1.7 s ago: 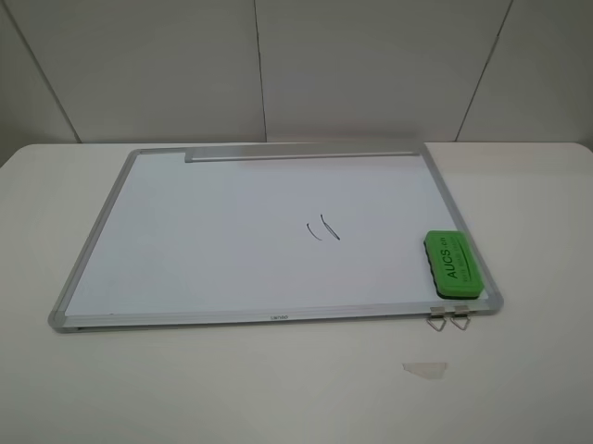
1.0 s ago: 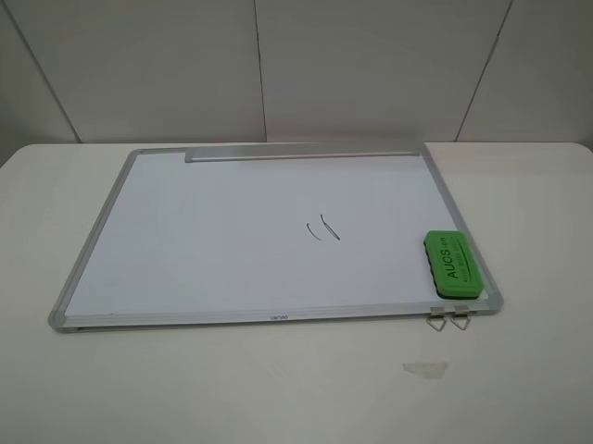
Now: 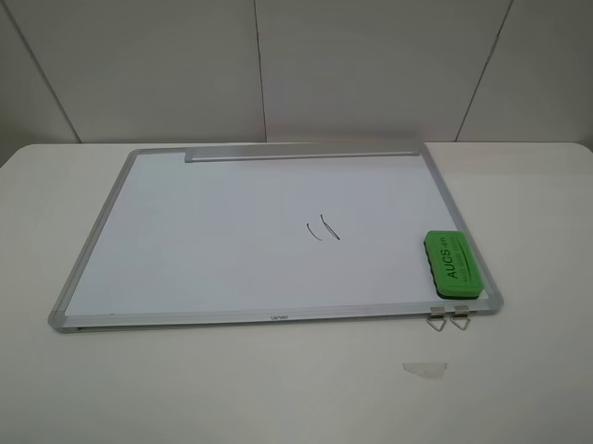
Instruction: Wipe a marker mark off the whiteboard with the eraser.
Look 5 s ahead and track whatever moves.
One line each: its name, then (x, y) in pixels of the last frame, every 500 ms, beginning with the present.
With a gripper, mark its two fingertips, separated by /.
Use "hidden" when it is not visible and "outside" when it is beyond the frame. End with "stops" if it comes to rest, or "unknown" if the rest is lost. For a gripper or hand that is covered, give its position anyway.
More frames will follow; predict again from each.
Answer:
green whiteboard eraser: (453, 265) (453, 265) (453, 265) (453, 265) (453, 265) (453, 265) (453, 265) (453, 265) (453, 265) (450, 248) (401, 220)
black robot gripper: outside outside outside (519, 222)/(581, 234) (474, 235)/(547, 242) (451, 249)/(517, 250) (434, 257)/(498, 254) (417, 265)/(478, 259) (426, 266)/(473, 260) (421, 251)/(466, 241) (373, 226)/(415, 211)

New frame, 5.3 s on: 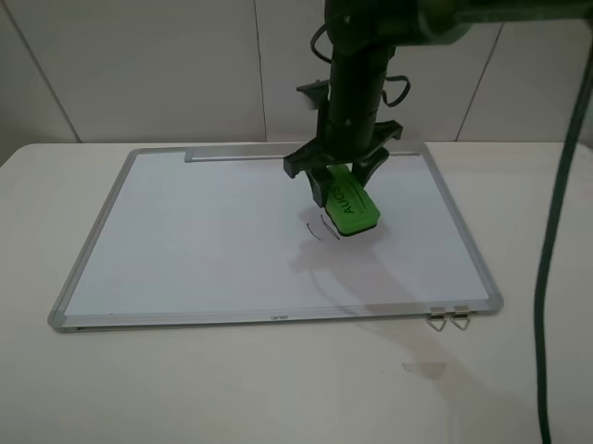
green whiteboard eraser: (347, 200) (322, 228) (321, 229) (342, 219) (353, 214) (308, 238) (284, 248) (329, 215) (373, 181) (414, 166) (439, 226)
black robot gripper: (322, 207)/(360, 190) (300, 235)/(333, 216) (299, 238)/(333, 218) (321, 227)/(354, 208) (332, 222)/(365, 203) (286, 248)/(318, 224) (261, 259)/(294, 232) (305, 223)/(341, 202) (348, 187)/(388, 172) (388, 170)/(432, 160) (413, 227)/(458, 220)

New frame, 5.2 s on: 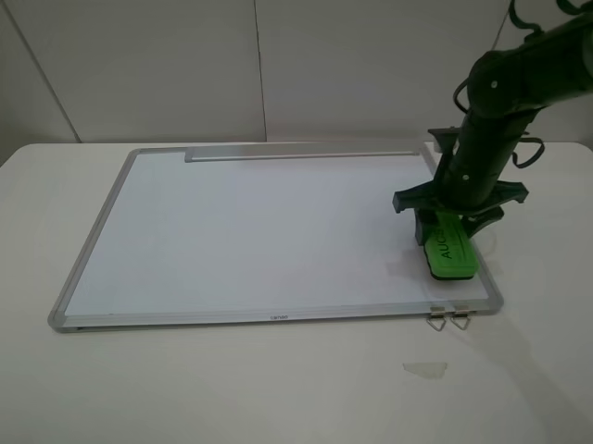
green whiteboard eraser: (448, 245) (445, 260) (444, 267) stops
black robot gripper: (421, 245)/(467, 239) (419, 262)/(468, 256) (418, 277)/(480, 270) (471, 238)/(542, 234) (511, 184)/(591, 186) outside outside outside outside outside outside

